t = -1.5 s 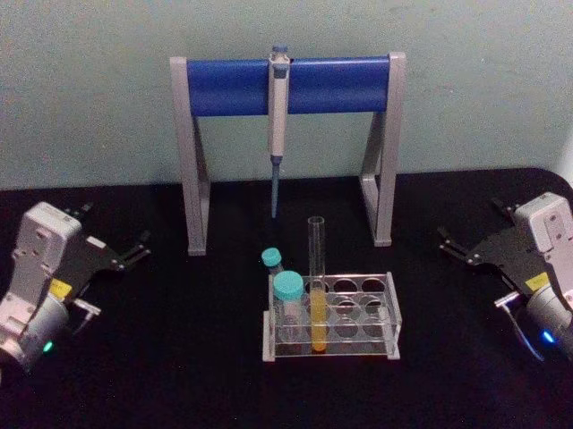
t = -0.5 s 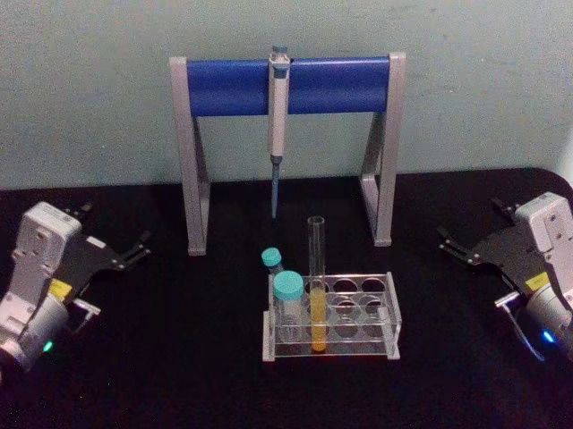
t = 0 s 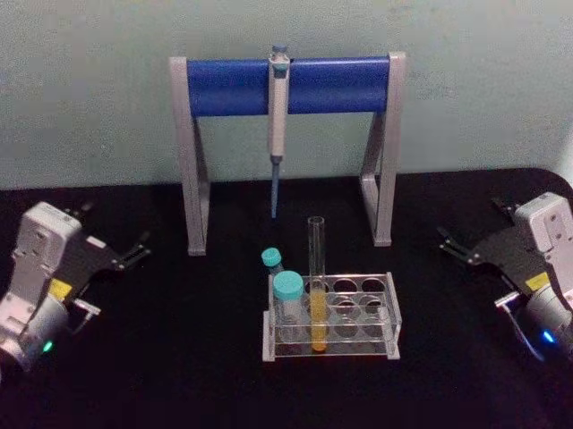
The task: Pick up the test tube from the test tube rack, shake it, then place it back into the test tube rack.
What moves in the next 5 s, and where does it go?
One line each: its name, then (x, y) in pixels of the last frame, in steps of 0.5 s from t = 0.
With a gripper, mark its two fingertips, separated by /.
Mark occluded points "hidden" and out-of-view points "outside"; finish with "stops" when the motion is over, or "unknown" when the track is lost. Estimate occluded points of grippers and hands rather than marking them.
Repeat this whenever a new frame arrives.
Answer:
robot's right gripper: (444, 229)/(496, 201) (444, 229)/(496, 201) (444, 229)/(496, 201) (444, 229)/(496, 201) (440, 238)/(491, 209) (398, 266)/(446, 234) (341, 280)/(384, 248) (309, 274)/(350, 242) (302, 267)/(342, 237) (299, 264)/(339, 234) (302, 261)/(337, 235)

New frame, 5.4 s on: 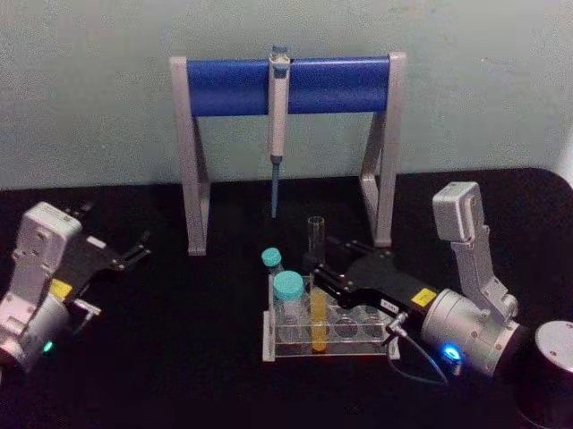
glass test tube with orange liquid: (318, 284) (320, 282) (321, 280) (324, 271) (329, 252) (333, 233) (347, 188) (346, 181) (373, 200) (339, 224) (350, 206)
robot's right gripper: (310, 255)/(330, 240) (316, 252)/(326, 244) (316, 252)/(326, 244) (313, 253)/(322, 245) (317, 245)/(327, 236) (328, 203)/(339, 194) (342, 161)/(354, 152) (342, 155)/(354, 147) (368, 175)/(379, 167) (335, 197)/(345, 188) (338, 164)/(349, 156)

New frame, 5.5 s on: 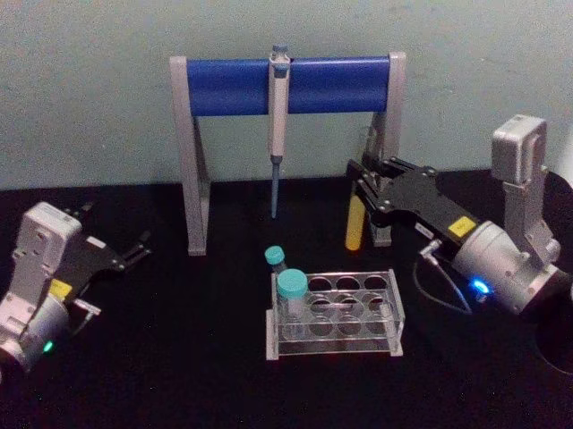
glass test tube with orange liquid: (360, 189) (372, 222) (335, 214) (347, 197) (348, 197) (371, 197) (377, 223) (345, 220) (345, 206) (350, 200) (348, 205)
robot's right gripper: (355, 162)/(367, 155) (366, 195)/(378, 186) (331, 186)/(341, 178) (344, 169)/(355, 162) (345, 169)/(357, 162) (366, 168)/(378, 160) (380, 195)/(392, 187) (338, 196)/(349, 188) (340, 174)/(351, 167) (349, 172)/(360, 165) (345, 177)/(356, 169)

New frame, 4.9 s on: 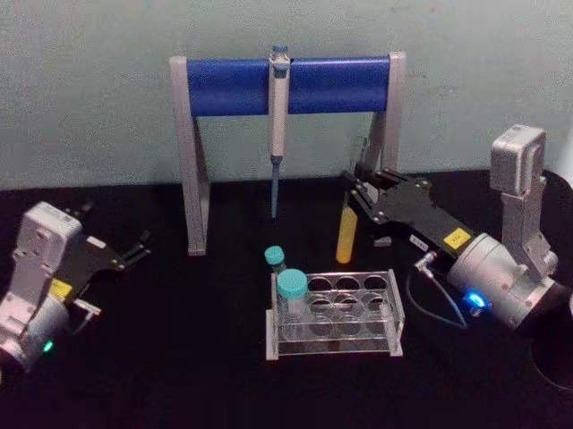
glass test tube with orange liquid: (352, 200) (332, 229) (328, 248) (327, 258) (327, 268) (325, 279) (324, 286) (326, 286) (322, 284) stops
robot's right gripper: (348, 173)/(359, 165) (328, 202)/(338, 193) (323, 222)/(332, 211) (323, 230)/(332, 220) (321, 242)/(330, 232) (319, 255)/(328, 245) (317, 262)/(326, 253) (319, 261)/(328, 252) (314, 265)/(331, 249) (305, 274)/(339, 241) (304, 276)/(341, 239)

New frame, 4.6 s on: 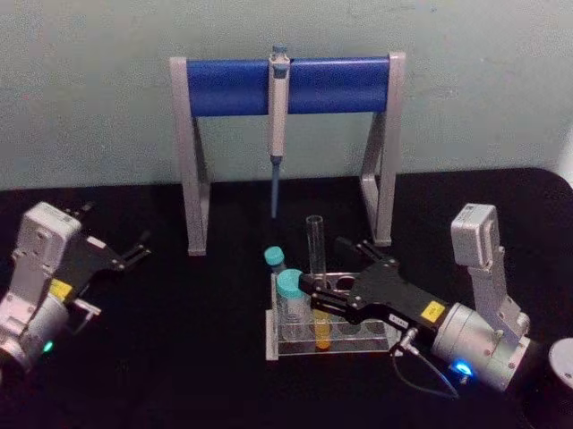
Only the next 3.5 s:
robot's right gripper: (304, 276)/(340, 240) (304, 272)/(341, 235) (362, 187)/(412, 152) (433, 206)/(490, 191) (420, 263)/(473, 249) (414, 281)/(464, 267) stops

